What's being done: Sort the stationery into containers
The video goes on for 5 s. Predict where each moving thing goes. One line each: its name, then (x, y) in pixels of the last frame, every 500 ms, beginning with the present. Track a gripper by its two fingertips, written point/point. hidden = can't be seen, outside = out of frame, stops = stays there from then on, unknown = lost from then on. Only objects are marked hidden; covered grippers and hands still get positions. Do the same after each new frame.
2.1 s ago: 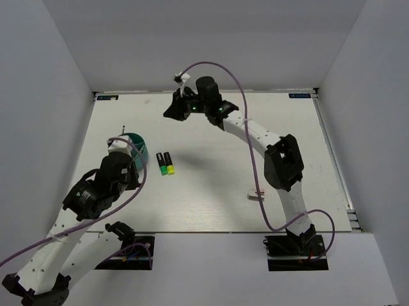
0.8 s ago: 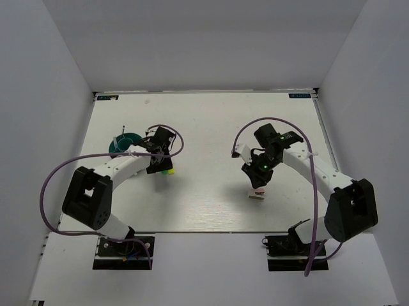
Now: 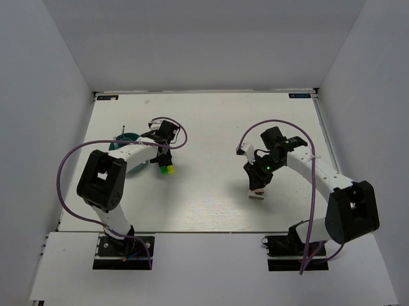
green-capped black highlighter: (162, 164) (162, 164) (162, 164) (162, 164) (164, 161) (167, 157) (158, 137) (143, 121) hidden hidden hidden
robot's left gripper: (155, 160)/(163, 158) (155, 158)/(163, 157) (155, 157)/(164, 155) (157, 157)/(165, 155) (159, 156)/(164, 155) (164, 150)/(170, 149) (154, 127)/(160, 126) (138, 106)/(144, 106) (124, 103)/(130, 102) (116, 104)/(123, 104) (111, 115)/(117, 113)

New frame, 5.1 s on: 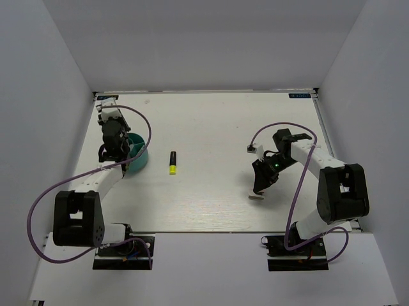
yellow-capped black highlighter: (173, 163) (173, 163) (173, 163) (173, 163) (173, 163) (173, 163) (173, 163) (173, 163) (171, 163) (159, 154) (148, 130)
robot's left gripper: (112, 116)/(118, 114) (115, 122)/(121, 120) (116, 125)/(122, 123) (114, 127)/(125, 123) (146, 106)/(152, 106) (168, 157)/(184, 157) (170, 160)/(182, 160) (167, 159)/(178, 159) (169, 156)/(174, 156) (161, 153)/(166, 152) (126, 122)/(132, 121)
robot's right gripper: (254, 191)/(255, 189) (255, 190)/(256, 189) (255, 190)/(257, 188) (256, 189)/(257, 187) (259, 184)/(259, 184) (265, 162)/(274, 159) (266, 159)/(273, 157) (266, 159)/(274, 158) (267, 159)/(275, 158) (267, 159)/(274, 158) (268, 159)/(268, 159)

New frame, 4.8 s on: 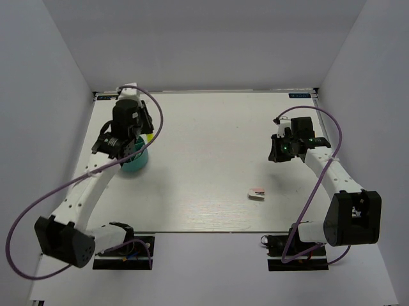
yellow-capped black highlighter: (148, 130) hidden hidden hidden hidden hidden (127, 145) stops
small pink and white stapler: (256, 194) (256, 194) (256, 194) (256, 194) (256, 194) (256, 194) (256, 194) (256, 194) (256, 194) (256, 194) (255, 178)
robot's left gripper: (143, 120)/(150, 119) (114, 118)/(120, 116) (112, 111)/(118, 109) (113, 120)/(119, 118) (114, 127)/(120, 125) (111, 129)/(122, 125) (118, 115)/(119, 115) (134, 172)/(153, 171) (135, 189)/(154, 187) (135, 189)/(154, 187) (127, 180)/(144, 178)
robot's right gripper: (269, 158)/(269, 158) (266, 160)/(266, 160) (266, 162)/(266, 162) (266, 162)/(266, 162) (267, 162)/(267, 162) (267, 162)/(267, 162) (259, 174)/(262, 168) (256, 198)/(256, 186) (254, 200)/(254, 187) (256, 199)/(256, 187) (258, 188)/(258, 182)

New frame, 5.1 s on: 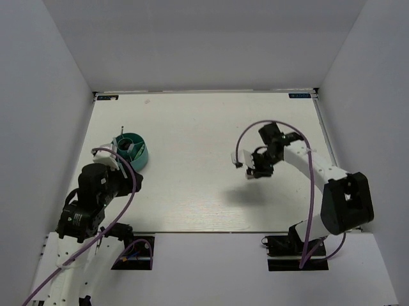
small pink and white stapler: (254, 174) hidden (147, 121) (145, 125) (143, 129) (144, 133) (141, 131) (136, 135) stops
robot's left gripper: (125, 178)/(141, 176) (105, 173)/(123, 167) (93, 175)/(111, 167) (91, 175)/(110, 167) (90, 176)/(109, 168) (91, 177)/(110, 169) (91, 178)/(110, 170) stops
robot's right gripper: (255, 177)/(254, 172) (190, 139)/(187, 134) (149, 116)/(147, 112) (145, 118)/(144, 115) (147, 127)/(146, 125) (145, 130)/(143, 128) (142, 128)/(140, 126) (138, 131)/(136, 129) stops

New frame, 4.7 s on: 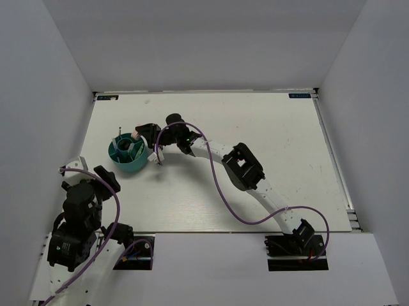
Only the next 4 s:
robot's left gripper: (92, 180)/(111, 172) (93, 181)/(112, 173) (93, 181)/(112, 173) (93, 181)/(112, 173) (93, 181)/(112, 173) (93, 181)/(112, 173) (101, 178)/(113, 173) (129, 173)/(129, 173) (141, 181)/(160, 180)
robot's right gripper: (138, 131)/(136, 129) (137, 132)/(135, 130) (137, 133)/(134, 131) (137, 134)/(133, 130) (138, 134)/(132, 129) (139, 134)/(131, 128) (148, 131)/(140, 125) (179, 93)/(179, 93) (226, 147)/(240, 129)

